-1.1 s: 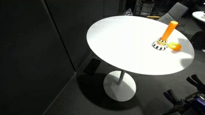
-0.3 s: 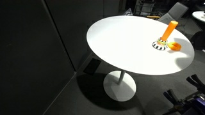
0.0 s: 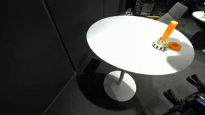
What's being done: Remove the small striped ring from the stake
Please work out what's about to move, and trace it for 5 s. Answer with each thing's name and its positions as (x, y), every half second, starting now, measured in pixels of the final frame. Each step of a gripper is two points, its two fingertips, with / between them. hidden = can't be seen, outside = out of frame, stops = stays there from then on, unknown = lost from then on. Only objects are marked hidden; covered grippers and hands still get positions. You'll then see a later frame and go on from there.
gripper: outside outside/(195, 10) (201, 14)/(191, 16) (194, 22)/(184, 25) (183, 31)/(174, 34) (176, 35)/(167, 38) (174, 37)/(165, 40) (173, 39)/(164, 42) (170, 38)/(161, 41) (168, 38)/(160, 41) (167, 39)/(161, 41)

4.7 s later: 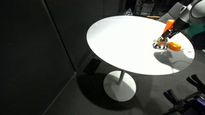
small black and white striped ring: (163, 39) (164, 37) (165, 34) (166, 33) (166, 36) (165, 37) (166, 37) (168, 34) (171, 32) (173, 26) (175, 16)
orange stake with striped base: (164, 35) (165, 33) (166, 30) (167, 28) (167, 31) (166, 34) (166, 35) (167, 34) (168, 34) stops
clear ring with green beads: (162, 42) (162, 40) (163, 37) (165, 35) (165, 38) (164, 40) (165, 40) (166, 40) stops
orange ring: (175, 46) (175, 46) (175, 46) (175, 46) (175, 46) (175, 47) (176, 47) (177, 47) (179, 48) stops
gripper: (169, 38)/(161, 41) (167, 39)/(161, 41) (168, 35)/(162, 36) (171, 31)/(164, 32) (170, 37)/(164, 39) (169, 37)/(163, 39) (169, 38)/(163, 39) (173, 34)/(167, 36) (175, 32)/(169, 34) (178, 27)/(171, 29) (181, 16)/(174, 18)

